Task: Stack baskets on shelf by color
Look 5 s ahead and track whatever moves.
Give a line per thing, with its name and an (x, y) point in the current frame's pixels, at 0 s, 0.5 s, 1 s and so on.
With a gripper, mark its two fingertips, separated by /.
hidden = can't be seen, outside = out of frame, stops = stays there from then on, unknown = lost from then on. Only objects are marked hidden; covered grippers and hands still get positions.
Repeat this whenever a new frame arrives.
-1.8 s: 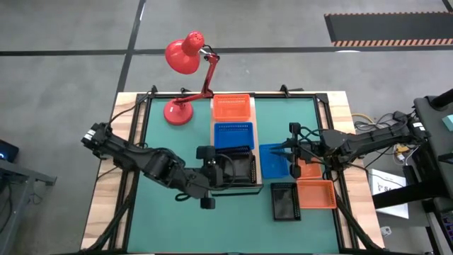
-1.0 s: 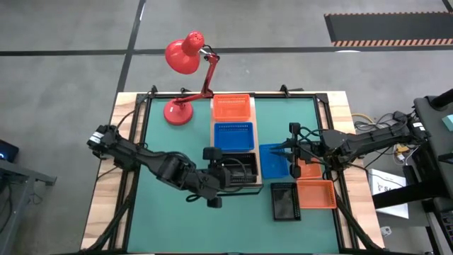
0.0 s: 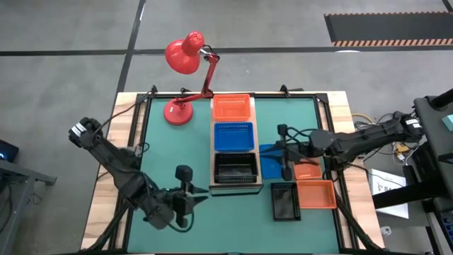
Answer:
robot's left gripper: (208, 192)/(208, 196) (196, 181)/(196, 185) (188, 173)/(188, 177) stops
robot's right gripper: (259, 155)/(259, 153) (240, 167)/(239, 165) (238, 178)/(237, 169) (235, 183)/(235, 174) (236, 180)/(236, 179) (236, 177)/(236, 177) (238, 181)/(238, 181) (236, 180)/(236, 180) (236, 179)/(236, 179) (237, 178)/(237, 177) (238, 181)/(238, 175)

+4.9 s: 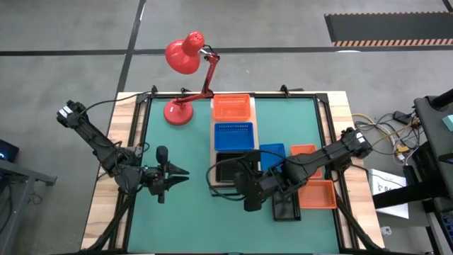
robot's left gripper: (189, 174)/(188, 177) (189, 174)/(188, 177) (191, 175)/(191, 179) (212, 169)/(212, 173) (216, 171)/(215, 175) (212, 170)/(212, 173) (209, 171)/(209, 175) (199, 169)/(198, 173) (195, 166)/(195, 170) (195, 162)/(194, 166) (195, 162)/(194, 166)
robot's right gripper: (236, 181)/(236, 174) (251, 173)/(251, 172) (264, 163)/(264, 162) (263, 161)/(263, 161) (258, 164)/(258, 164) (257, 165)/(257, 165) (260, 163)/(260, 163) (272, 161)/(272, 160) (279, 169)/(279, 168) (292, 163)/(296, 160) (291, 171)/(296, 168)

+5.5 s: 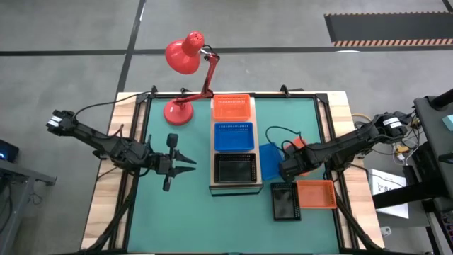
orange basket: (302, 157) (296, 136) (277, 114) (251, 112) (236, 105) (232, 103) (232, 106) stops
robot's left gripper: (196, 164)/(196, 167) (196, 162)/(196, 166) (197, 162)/(196, 166) (195, 158)/(195, 162) (192, 149)/(193, 153) (191, 149)/(191, 153) (192, 150)/(192, 154) (193, 152)/(193, 155) (191, 152)/(191, 156) stops
robot's right gripper: (295, 167)/(295, 167) (298, 150)/(298, 150) (282, 126)/(282, 126) (260, 124)/(260, 124) (241, 113)/(241, 113) (239, 110)/(239, 110) (238, 112)/(239, 108) (233, 126)/(233, 125) (237, 152)/(237, 152) (252, 165)/(252, 165) (272, 178)/(272, 178)

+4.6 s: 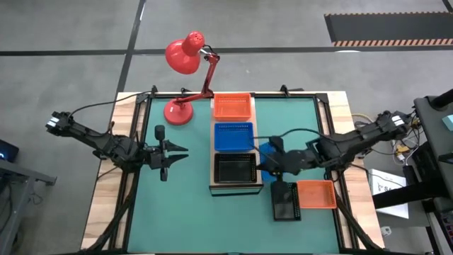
black basket: (286, 202) (286, 202) (286, 202) (286, 202) (286, 202) (286, 202) (286, 202) (286, 202) (282, 199) (279, 188) (280, 173)
robot's left gripper: (188, 150)/(188, 154) (190, 151)/(190, 154) (197, 153)/(197, 157) (207, 159)/(208, 163) (204, 157)/(205, 161) (202, 155)/(202, 159) (202, 156)/(202, 161) (202, 157)/(202, 161) (201, 157)/(202, 161) (201, 157)/(202, 161) (200, 163)/(200, 167)
robot's right gripper: (256, 168)/(256, 168) (275, 182)/(275, 182) (287, 208)/(287, 208) (291, 220)/(291, 219) (277, 223)/(281, 215) (269, 217)/(276, 210) (269, 216)/(277, 210) (269, 217)/(276, 211) (269, 211)/(271, 209) (274, 213)/(274, 213) (286, 197)/(286, 197)

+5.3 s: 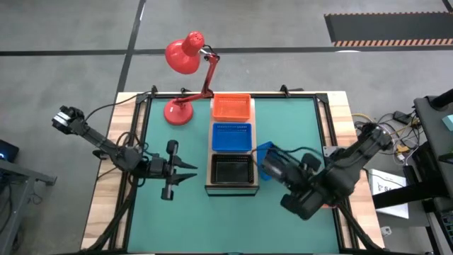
black basket: (280, 164) (265, 150) (242, 162) (233, 167) (233, 163) (233, 165) (233, 167) stops
robot's right gripper: (286, 181)/(286, 181) (275, 166)/(275, 165) (254, 183)/(254, 183) (244, 176)/(244, 176) (243, 175)/(244, 174) (243, 178)/(243, 178) (241, 181)/(241, 176) (247, 183)/(247, 178) (264, 177)/(264, 177) (265, 176)/(265, 176) (262, 173)/(262, 173)

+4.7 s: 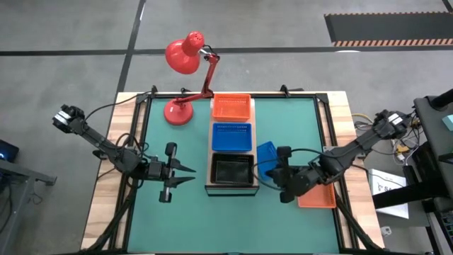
robot's left gripper: (195, 172)/(195, 177) (195, 173)/(195, 177) (195, 173)/(195, 177) (195, 173)/(195, 177) (195, 173)/(195, 177) (199, 171)/(199, 175) (202, 166)/(202, 170) (207, 159)/(208, 162) (210, 157)/(210, 160) (204, 174)/(204, 178) (207, 180)/(207, 184)
robot's right gripper: (265, 173)/(265, 173) (262, 174)/(262, 174) (256, 176)/(256, 176) (253, 176)/(253, 176) (251, 171)/(251, 171) (267, 168)/(267, 168) (270, 168)/(270, 168) (267, 167)/(267, 167) (266, 167)/(266, 167) (270, 168)/(270, 168) (258, 166)/(258, 166)

